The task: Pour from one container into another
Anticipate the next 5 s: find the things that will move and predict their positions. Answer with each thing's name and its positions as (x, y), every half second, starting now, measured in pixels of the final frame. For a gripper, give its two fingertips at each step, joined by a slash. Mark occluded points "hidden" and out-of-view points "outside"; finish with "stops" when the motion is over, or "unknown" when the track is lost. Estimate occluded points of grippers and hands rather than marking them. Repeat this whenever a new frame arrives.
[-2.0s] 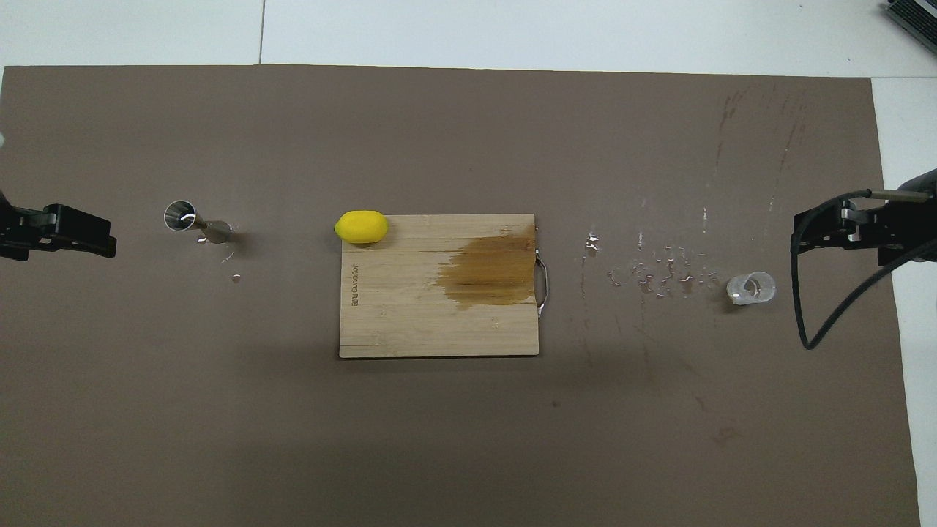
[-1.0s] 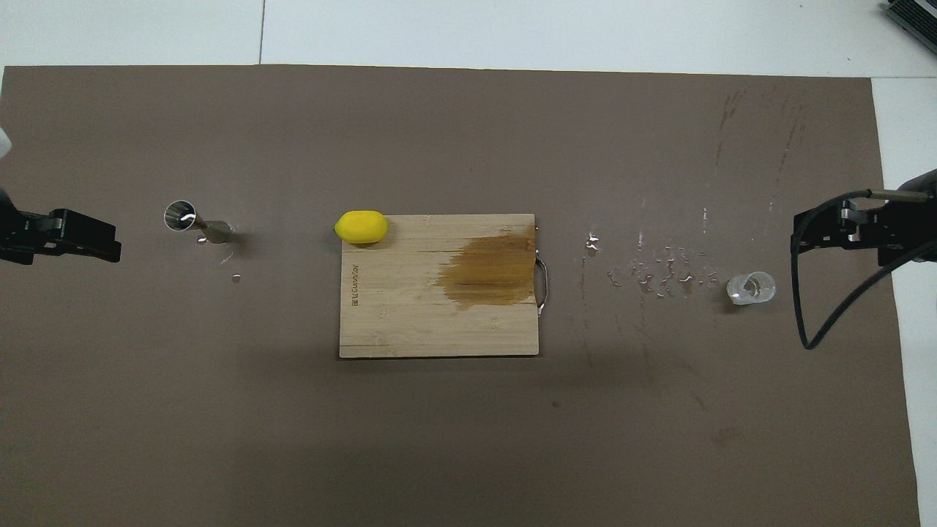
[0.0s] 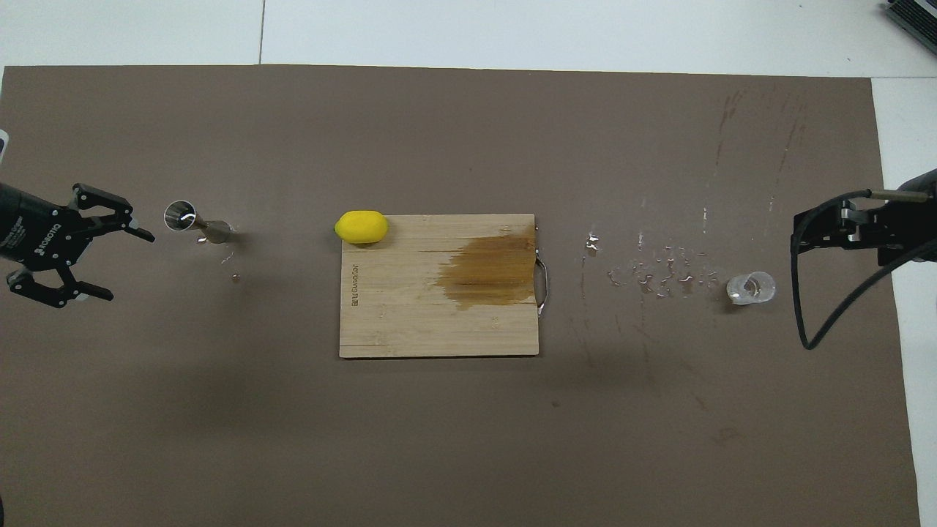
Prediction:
metal jigger: (198, 224) (198, 224) (198, 224) (198, 224) (198, 224) (198, 224) (198, 224) (197, 223) (196, 218) (217, 195) (319, 188)
robot's left gripper: (148, 235)/(112, 290) (129, 199)/(142, 255) (130, 205)/(160, 246) (146, 199)/(179, 238) (162, 204)/(194, 240) (156, 197)/(189, 229) (160, 195)/(193, 225) (163, 197)/(193, 224) (170, 199)/(191, 218) (188, 167)/(209, 190) (312, 156)/(331, 181)

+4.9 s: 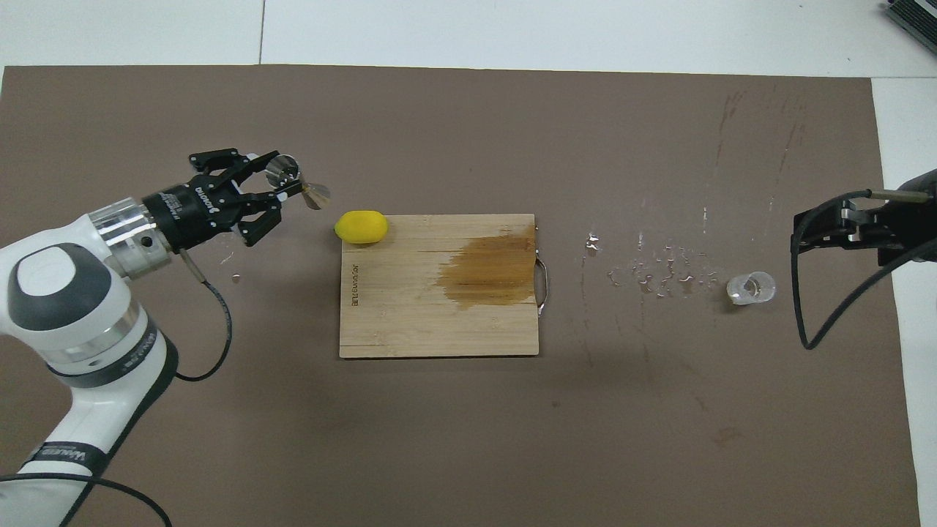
metal jigger: (297, 181) (421, 216) (500, 242) (514, 254) (517, 265) (517, 265) (516, 265) (514, 265) (513, 271) stops
robot's left gripper: (282, 155)/(301, 180) (424, 195)/(443, 220) (499, 221)/(516, 248) (520, 241)/(536, 268) (515, 244)/(531, 271) (514, 245)/(530, 272) (514, 245)/(530, 272) (512, 245)/(528, 272) (503, 245)/(524, 280) (497, 241)/(526, 290) (466, 206)/(502, 260)
robot's right gripper: (879, 256)/(796, 245) (879, 256)/(796, 245) (879, 256)/(796, 245) (879, 256)/(796, 245) (879, 256)/(796, 245) (879, 256)/(797, 245) (905, 269)/(829, 241) (895, 292)/(854, 236) (865, 301)/(850, 248) (805, 307)/(796, 261) (775, 304)/(768, 258)

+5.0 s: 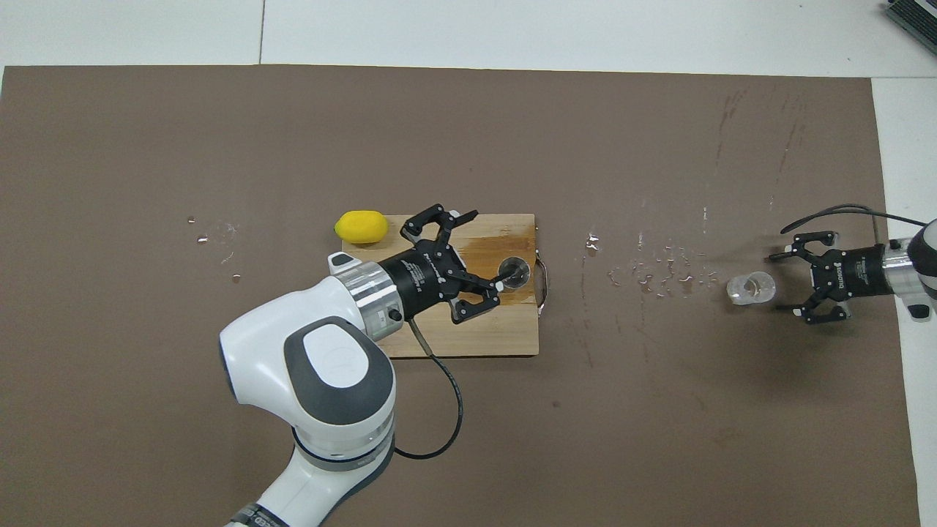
small clear cup: (751, 288) (748, 287) (747, 287) (747, 287) (742, 290) (713, 271) (648, 229) (586, 231) (543, 242) (530, 253) hidden
robot's left gripper: (472, 210)/(507, 264) (296, 113)/(332, 175) (123, 81)/(141, 149) (95, 122)/(58, 177) (116, 206)/(47, 222) (124, 257)/(45, 256) (100, 250)/(19, 255) (104, 253)/(23, 257) (102, 255)/(21, 260) (112, 262)/(31, 265) (112, 262)/(31, 265)
robot's right gripper: (776, 304)/(769, 258) (749, 300)/(745, 256) (742, 301)/(737, 258) (734, 313)/(729, 270) (732, 305)/(729, 276) (705, 288)/(703, 260) (636, 247)/(637, 218) (581, 250)/(579, 220) (559, 254)/(554, 223) (555, 263)/(546, 233) (556, 266)/(542, 237)

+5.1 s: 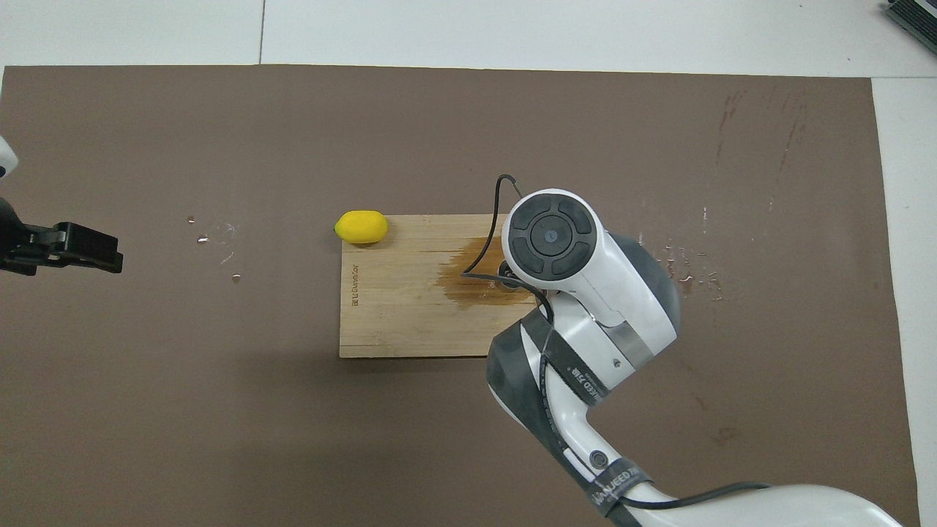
small clear cup: hidden hidden hidden (526, 261) (545, 250) (583, 239) (658, 260) (715, 278) (740, 291) stops
robot's right gripper: (557, 265)/(543, 236) (559, 267)/(544, 238) (549, 271)/(536, 242) (549, 272)/(538, 243) (560, 268)/(552, 237) (585, 256)/(583, 226) (655, 273)/(653, 245) (722, 298)/(718, 271) (736, 310)/(730, 275) (776, 312)/(770, 260) (806, 312)/(775, 266)

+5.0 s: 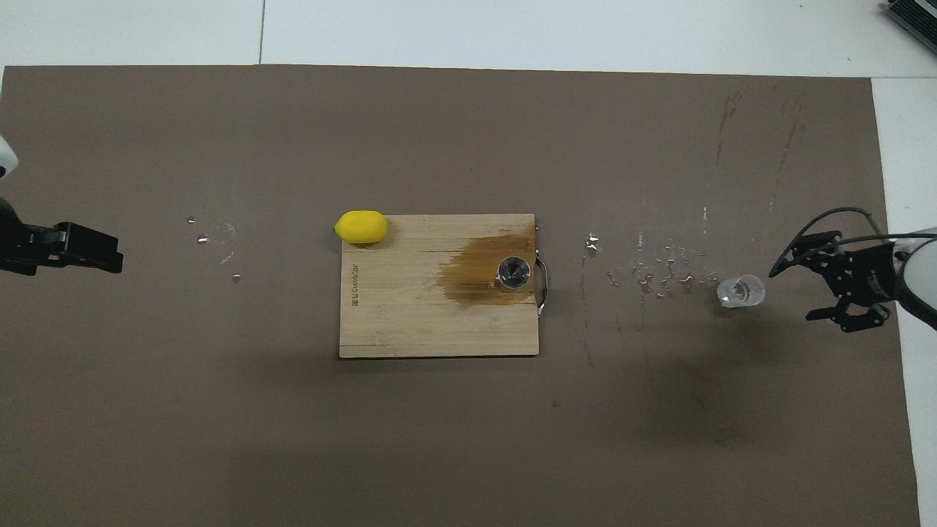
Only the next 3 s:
robot's right gripper: (808, 312)/(778, 266) (773, 283)/(719, 260) (796, 250)/(728, 232) (855, 239)/(776, 224) (857, 255)/(776, 240) stops

